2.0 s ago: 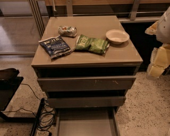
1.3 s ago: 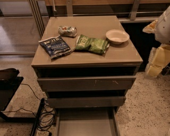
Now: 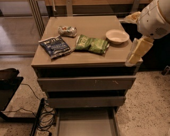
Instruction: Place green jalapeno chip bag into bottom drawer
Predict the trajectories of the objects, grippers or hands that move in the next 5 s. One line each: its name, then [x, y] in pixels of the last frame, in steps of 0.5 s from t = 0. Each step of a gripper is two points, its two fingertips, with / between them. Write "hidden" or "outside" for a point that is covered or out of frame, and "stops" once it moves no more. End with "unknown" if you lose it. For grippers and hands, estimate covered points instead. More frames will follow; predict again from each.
robot gripper: [124, 20]/[129, 65] [119, 17]/[120, 61] [112, 16]/[112, 56] [107, 20]/[106, 55] [104, 25]/[102, 56] [101, 26]/[99, 55] [97, 27]/[96, 54] [95, 31]/[95, 56] [93, 36]/[93, 55] [92, 41]/[92, 51] [92, 41]/[92, 47]

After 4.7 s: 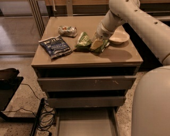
green jalapeno chip bag: [92, 43] [92, 43] [92, 44] [92, 45] [95, 49] [98, 57] [98, 70] [96, 86] [94, 92] [93, 98] [93, 106]
robot gripper: [92, 42]/[92, 49] [92, 41]/[92, 47] [93, 42]/[93, 47] [93, 43]/[94, 48] [97, 45]/[98, 50] [101, 52]/[102, 58] [102, 67]/[103, 72] [100, 83]/[102, 89] [98, 90]/[99, 96] [97, 96]/[98, 102] [96, 104]/[97, 110]

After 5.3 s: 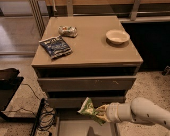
green jalapeno chip bag: [93, 112] [92, 117] [94, 119] [97, 119] [98, 117] [98, 119] [95, 122] [93, 124] [92, 125] stops
robot gripper: [95, 110]/[96, 115] [95, 116]/[96, 121] [97, 118]/[98, 123] [99, 118]/[100, 123] [101, 116]/[101, 120] [100, 117]/[101, 122] [97, 121]/[98, 125] [96, 122]/[96, 127] [95, 123]/[95, 127] stops

